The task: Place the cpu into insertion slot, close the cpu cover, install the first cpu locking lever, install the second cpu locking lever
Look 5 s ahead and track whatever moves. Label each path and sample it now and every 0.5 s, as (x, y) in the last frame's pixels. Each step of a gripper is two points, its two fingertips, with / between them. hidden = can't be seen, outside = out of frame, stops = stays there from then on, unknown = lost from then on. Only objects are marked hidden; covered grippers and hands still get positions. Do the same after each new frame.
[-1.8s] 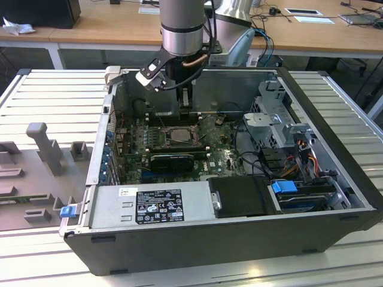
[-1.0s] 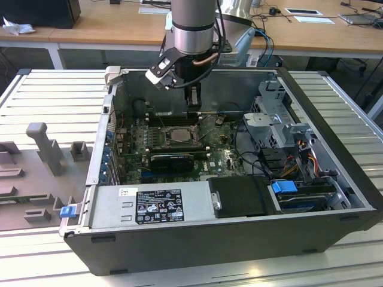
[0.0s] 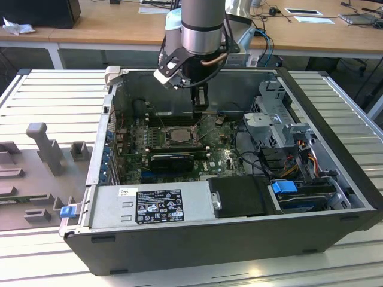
gripper: (197, 119)/(197, 119) (202, 119)/(202, 119) (205, 119)/(205, 119) (207, 119)/(207, 119) (213, 119)/(213, 119) (218, 123)/(218, 122) (211, 123)/(211, 123) (209, 123)/(209, 123) (208, 123)/(208, 123) stops

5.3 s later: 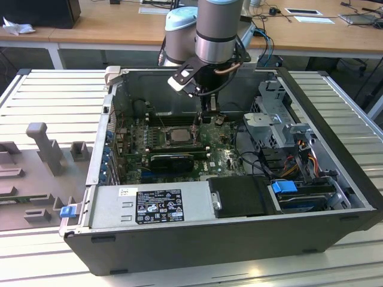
metal CPU socket cover: (196, 126) (196, 126) (196, 126) (195, 126) (195, 126) (194, 126) (187, 131) (181, 135) stops
gripper: (206, 123)/(206, 123) (205, 123)/(205, 123) (204, 123)/(204, 123) (204, 123)/(204, 123) (203, 123)/(203, 123) (202, 123)/(202, 123) (201, 123)/(201, 123) (199, 123)/(199, 123) (196, 125)/(196, 125) (190, 127)/(190, 127) (185, 127)/(185, 127)

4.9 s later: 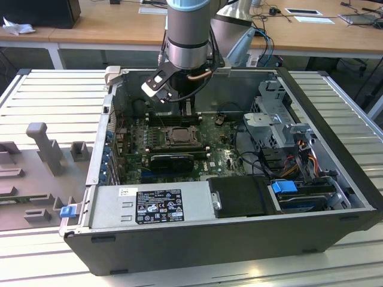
gripper: (186, 127)/(186, 127) (183, 127)/(183, 127) (182, 126)/(182, 126) (183, 122)/(183, 122) (183, 117)/(183, 117) (183, 114)/(183, 114) stops

